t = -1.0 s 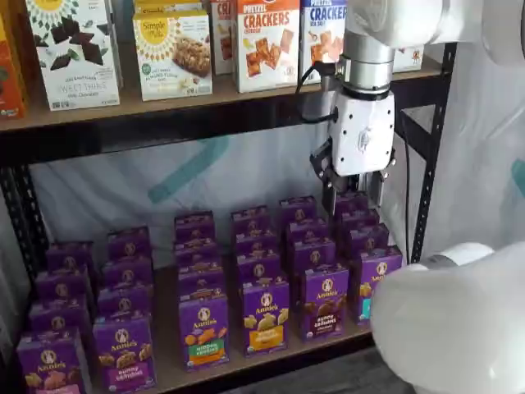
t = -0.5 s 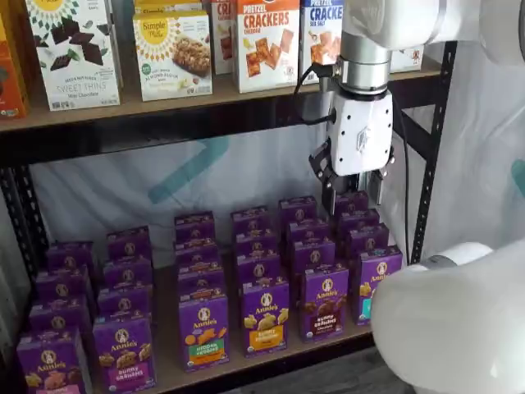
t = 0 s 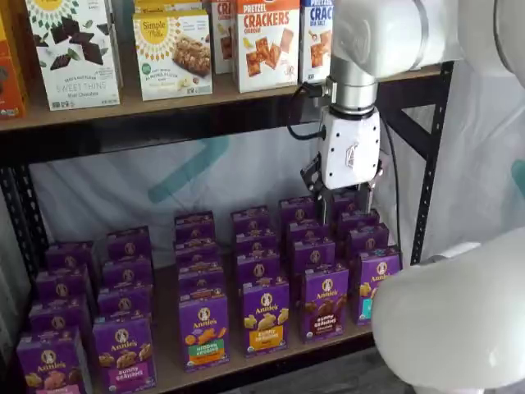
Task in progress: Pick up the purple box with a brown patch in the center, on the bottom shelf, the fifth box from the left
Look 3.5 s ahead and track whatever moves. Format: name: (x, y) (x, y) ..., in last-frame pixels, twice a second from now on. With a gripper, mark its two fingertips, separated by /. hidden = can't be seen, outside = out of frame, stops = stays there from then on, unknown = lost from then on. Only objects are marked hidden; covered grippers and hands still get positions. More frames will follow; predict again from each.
white robot gripper with black fingers: (324, 225)/(367, 214) (315, 242)/(357, 233) (312, 258)/(351, 250) (310, 271)/(346, 263) (310, 281)/(344, 273) (309, 290)/(342, 283) (307, 287)/(339, 279) (306, 285)/(337, 277)

